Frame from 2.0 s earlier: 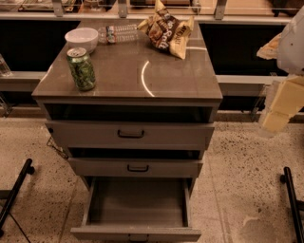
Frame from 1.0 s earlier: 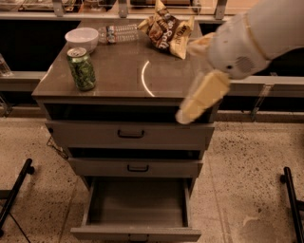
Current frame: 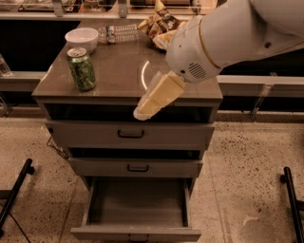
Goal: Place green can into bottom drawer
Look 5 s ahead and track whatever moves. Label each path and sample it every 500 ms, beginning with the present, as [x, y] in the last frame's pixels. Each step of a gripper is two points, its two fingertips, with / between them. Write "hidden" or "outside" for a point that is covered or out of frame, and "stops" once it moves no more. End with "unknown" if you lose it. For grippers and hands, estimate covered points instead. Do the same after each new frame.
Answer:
robot gripper: [138, 115]/[153, 41] [123, 98]/[140, 28] [103, 80]/[126, 19] [93, 80]/[119, 33] [84, 79]/[111, 40] [75, 80]/[102, 44] [70, 80]/[97, 45] [67, 79]/[94, 44] [66, 75]/[88, 45] [66, 70]/[82, 47] [66, 65]/[76, 50]

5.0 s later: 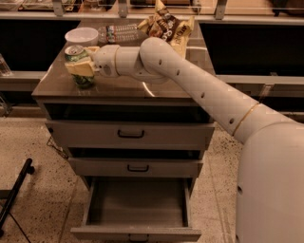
green can: [79, 66] [80, 61] [81, 56] [85, 63] [99, 86] [115, 106] [124, 116] [134, 126] [137, 131] [140, 141] [142, 164]
robot gripper: [66, 65]/[76, 50] [65, 59]/[77, 43] [66, 54]/[80, 37] [70, 61]/[84, 44] [84, 84]/[98, 66] [99, 105]/[114, 87] [109, 115]/[123, 97] [122, 130]/[133, 107] [125, 135]/[135, 111] [129, 145]/[137, 121] [133, 168]/[140, 144]

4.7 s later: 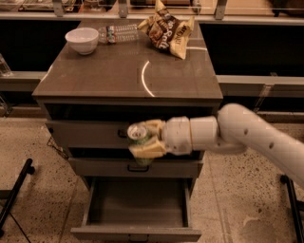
green can: [141, 145] [143, 173] [144, 182] [144, 181] [144, 180] [145, 186] [146, 194] [148, 198] [146, 200] [145, 201] [143, 202]
robot gripper: [130, 149]/[138, 124] [134, 178]/[141, 155] [136, 187]/[141, 165] [136, 187]/[139, 166] [135, 187]/[138, 167] [136, 194]/[139, 174] [138, 202]/[140, 183] [140, 206]/[141, 188] [139, 208]/[140, 191] [138, 210]/[140, 193] [137, 211]/[140, 194]

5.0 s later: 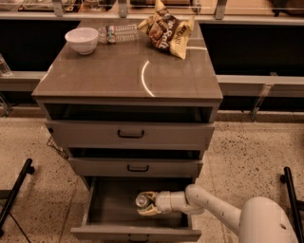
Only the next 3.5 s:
green can: [143, 202] [143, 203] [143, 204] [144, 205] [144, 205] [144, 205] [143, 204] [129, 208]
robot gripper: [137, 211]/[140, 194] [137, 212]/[140, 195] [138, 213]/[140, 196] [138, 213]/[140, 197] [138, 213]/[141, 197] [138, 213]/[140, 197] [137, 215]/[140, 196] [139, 220]/[146, 188]

